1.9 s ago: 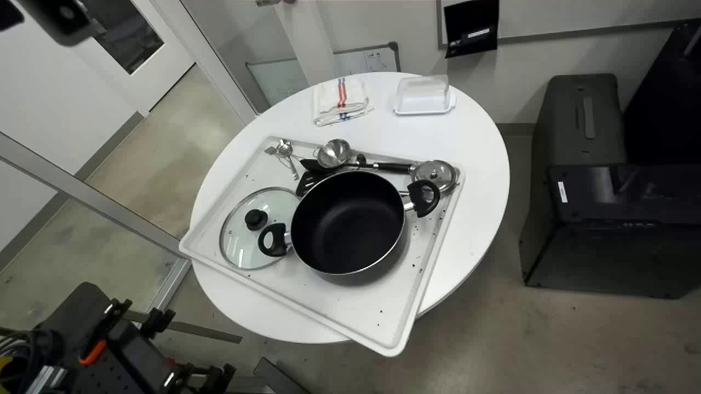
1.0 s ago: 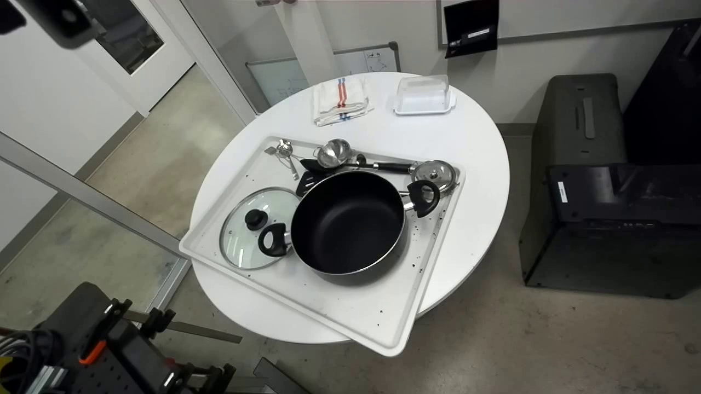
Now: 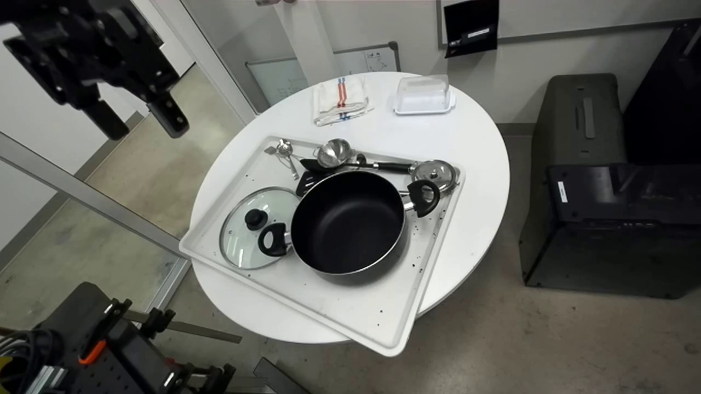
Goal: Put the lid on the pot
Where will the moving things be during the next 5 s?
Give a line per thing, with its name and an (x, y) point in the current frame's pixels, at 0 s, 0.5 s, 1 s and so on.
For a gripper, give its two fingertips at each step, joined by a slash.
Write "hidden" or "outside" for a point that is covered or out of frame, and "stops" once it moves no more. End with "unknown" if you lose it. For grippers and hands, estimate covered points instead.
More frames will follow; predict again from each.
gripper: (183, 133)/(127, 137) (220, 158)/(170, 172) (244, 178)/(200, 198) (257, 202)/(219, 224) (259, 218)/(226, 242) (260, 215)/(232, 239) (263, 208)/(237, 231) (267, 201)/(242, 224) (272, 202)/(247, 225) (270, 213)/(254, 227) (268, 214)/(254, 226)

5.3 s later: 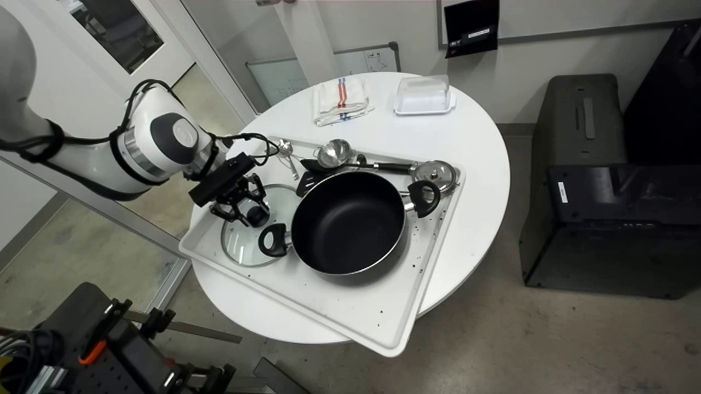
glass lid with black knob: (264, 225) (253, 215) (235, 203) (224, 178) (235, 152) (270, 140) (302, 147) (329, 163) (337, 179) (342, 189) (344, 198)
gripper: (267, 213)/(253, 224) (257, 203)/(242, 214) (239, 192)/(224, 204) (225, 166)/(209, 178) (235, 139)/(219, 151) (270, 127)/(252, 139) (302, 135)/(282, 144) (331, 154)/(310, 160) (341, 171)/(319, 174) (345, 180)/(323, 182) (348, 192)/(326, 194)

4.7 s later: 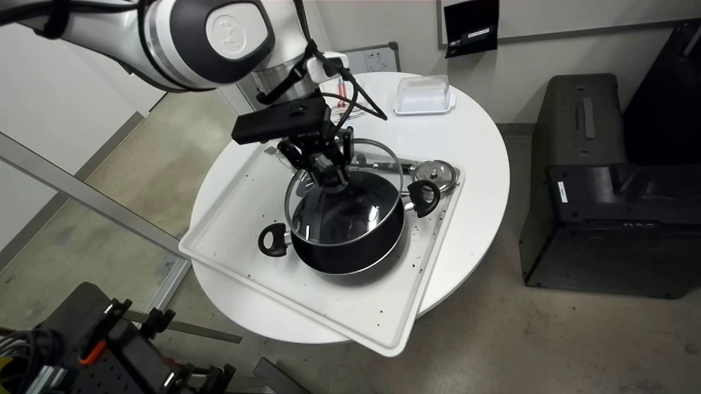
glass lid with black knob: (344, 193) (343, 203) (343, 214) (344, 217) (345, 220) stops
gripper: (347, 184)/(325, 186) (348, 199)/(326, 200) (347, 206)/(325, 208) (348, 209)/(326, 210) (349, 212)/(327, 212) stops

